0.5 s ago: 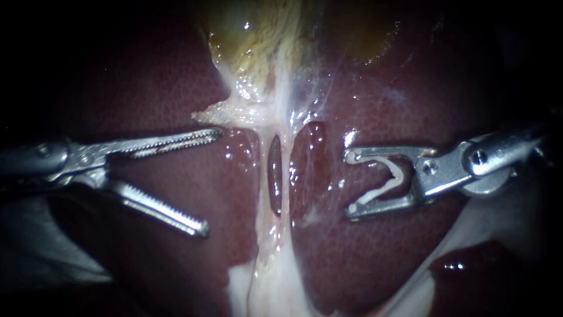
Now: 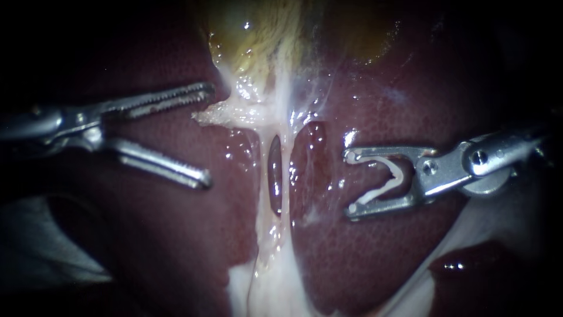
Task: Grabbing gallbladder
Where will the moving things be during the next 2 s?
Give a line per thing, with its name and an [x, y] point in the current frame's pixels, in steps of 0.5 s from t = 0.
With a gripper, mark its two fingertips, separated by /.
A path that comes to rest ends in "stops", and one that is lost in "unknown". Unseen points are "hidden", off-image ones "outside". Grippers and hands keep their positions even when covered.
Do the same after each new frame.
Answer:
left gripper: [212, 89]/[209, 180] [221, 83]/[222, 160] [227, 107]/[232, 148] [226, 121]/[231, 129] [214, 108]/[217, 117]

